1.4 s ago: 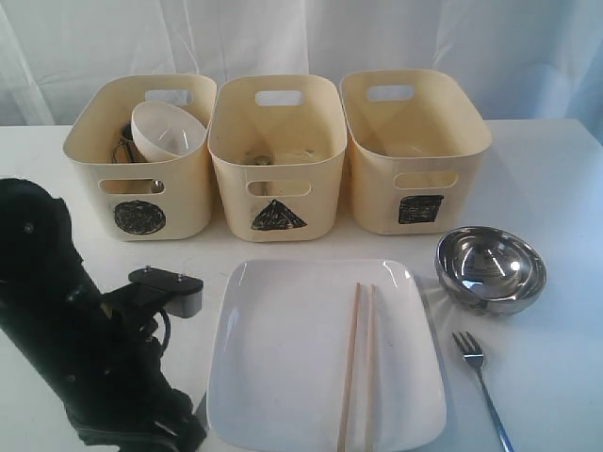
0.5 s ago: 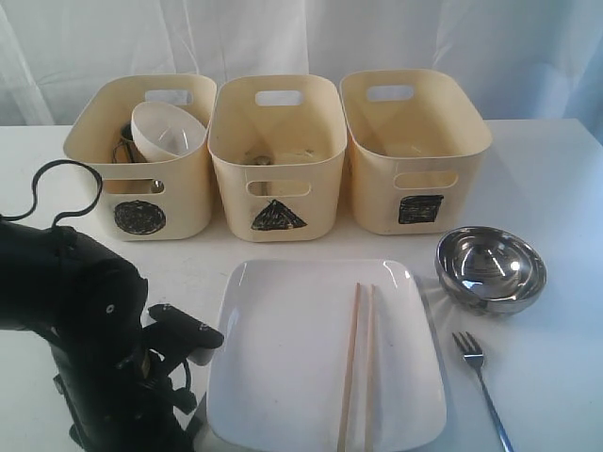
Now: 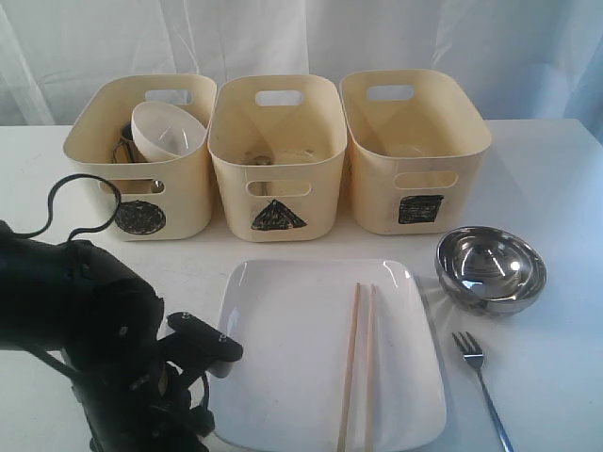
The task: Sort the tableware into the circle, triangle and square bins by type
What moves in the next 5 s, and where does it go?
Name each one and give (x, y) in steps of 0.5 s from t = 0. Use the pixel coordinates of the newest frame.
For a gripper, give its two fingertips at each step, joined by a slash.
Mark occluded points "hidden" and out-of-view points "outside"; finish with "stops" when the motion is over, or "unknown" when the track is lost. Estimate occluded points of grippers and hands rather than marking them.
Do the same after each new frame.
steel table knife: hidden hidden (141, 381) (169, 248) (186, 92) (219, 47) (246, 54) (256, 130) (261, 177) stops
white square plate: (325, 356) (335, 357) (345, 358) stops
left gripper: (171, 445)/(187, 450) (158, 415)/(172, 420) (145, 385)/(157, 390) (167, 237)/(178, 241) (182, 83)/(191, 84) (213, 43)/(222, 43) (240, 54)/(249, 54) (234, 57)/(254, 56) (210, 17)/(239, 17) (145, 72)/(174, 73) (81, 127)/(109, 130)

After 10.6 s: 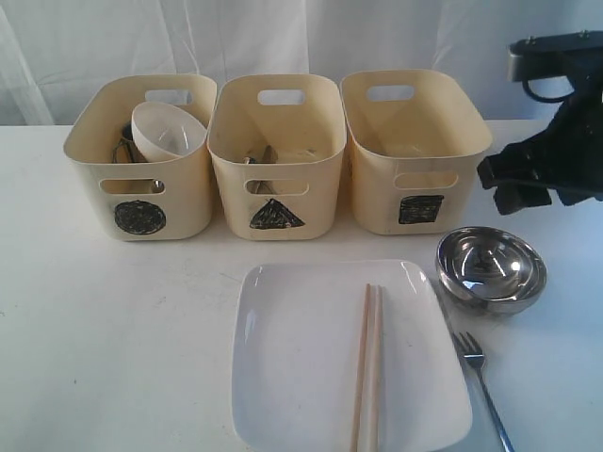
stainless steel bowl: (491, 269) (491, 269) (491, 269) (492, 266) (495, 257) (477, 219) (428, 134) (350, 102) (239, 104) (180, 86) (138, 95)
right gripper: (503, 212)/(566, 203) (516, 242)/(576, 240) (520, 267)/(575, 270) (520, 272)/(562, 276) (533, 260)/(555, 264) (521, 220)/(531, 223) (471, 138)/(482, 139) (391, 105)/(402, 105) (280, 103)/(290, 103) (219, 89)/(229, 88) (177, 94)/(187, 92)

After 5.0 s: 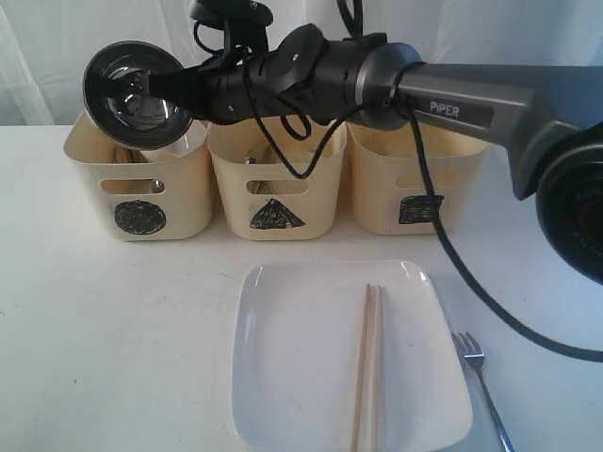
stainless steel bowl: (138, 95) (146, 99) (150, 114) (154, 126) stops
right gripper: (177, 94)/(187, 92) (183, 101)/(193, 99) (180, 120)/(196, 116) (175, 121)/(198, 116) (175, 71)/(210, 70) (252, 103)/(298, 105) (430, 151)/(491, 158) (533, 307)/(586, 305) (441, 358)/(508, 345) (509, 411)/(577, 399) (484, 407)/(545, 398)

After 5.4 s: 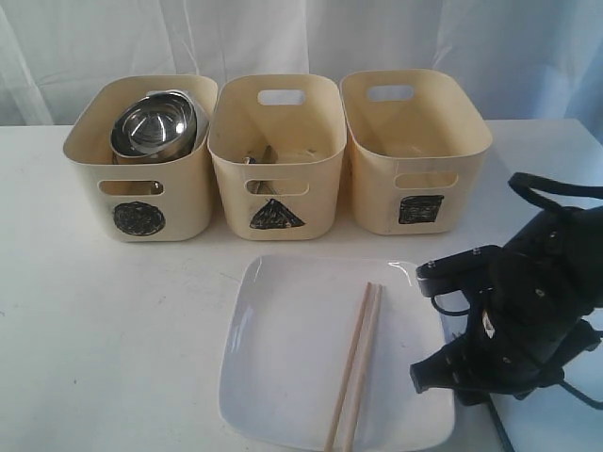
steel fork: (486, 393) (484, 393) (485, 385) (500, 347) (436, 222) (326, 94) (291, 126) (275, 177) (271, 186) stops
right gripper: (464, 404)/(519, 397) (469, 397)/(501, 393) (476, 382)/(489, 381) (491, 340)/(504, 339) (429, 212)/(441, 211) (321, 88)/(331, 88) (284, 111)/(303, 111) (305, 109)/(339, 109) (323, 240)/(369, 237) (330, 347)/(383, 344) (325, 369)/(379, 371)

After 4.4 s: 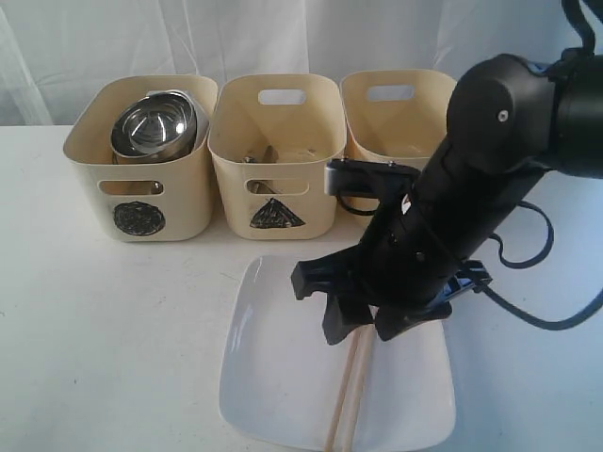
wooden chopstick: (349, 370) (349, 370) (349, 370) (349, 370) (349, 370) (347, 370) (343, 371) (340, 363) (325, 261) (299, 225) (303, 297)
wooden chopstick: (363, 372) (363, 372) (363, 372) (363, 372) (363, 372) (359, 372) (349, 371) (341, 361) (326, 258) (301, 68) (285, 56)
right gripper: (331, 343)/(384, 339) (326, 365)/(380, 366) (322, 387)/(375, 392) (320, 406)/(370, 414) (326, 410)/(367, 417) (323, 416)/(362, 423) (322, 430)/(353, 433) (329, 419)/(350, 416) (317, 305)/(335, 302) (293, 125)/(304, 125) (279, 117)/(290, 117)

